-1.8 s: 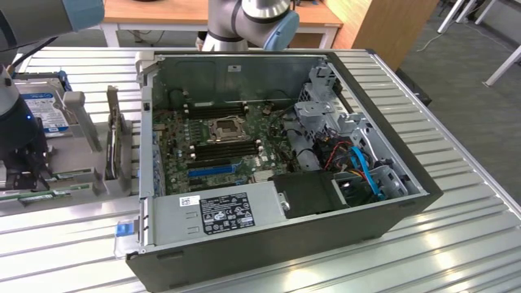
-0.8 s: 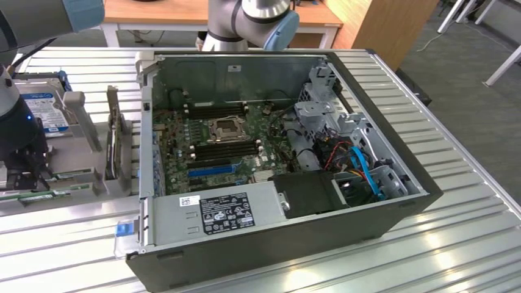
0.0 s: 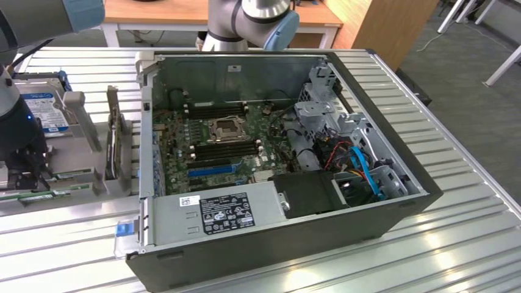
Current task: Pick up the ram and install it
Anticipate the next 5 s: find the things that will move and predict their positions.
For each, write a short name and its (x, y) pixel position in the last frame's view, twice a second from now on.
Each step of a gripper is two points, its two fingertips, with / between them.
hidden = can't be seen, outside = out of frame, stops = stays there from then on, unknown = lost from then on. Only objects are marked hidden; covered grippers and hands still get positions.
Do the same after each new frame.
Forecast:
black robot gripper: (46, 190)/(54, 174) (47, 190)/(55, 174) (48, 190)/(56, 174) (49, 190)/(57, 174) (50, 190)/(57, 175) (51, 191)/(58, 176) (52, 192)/(59, 176) (53, 193)/(60, 177) stops

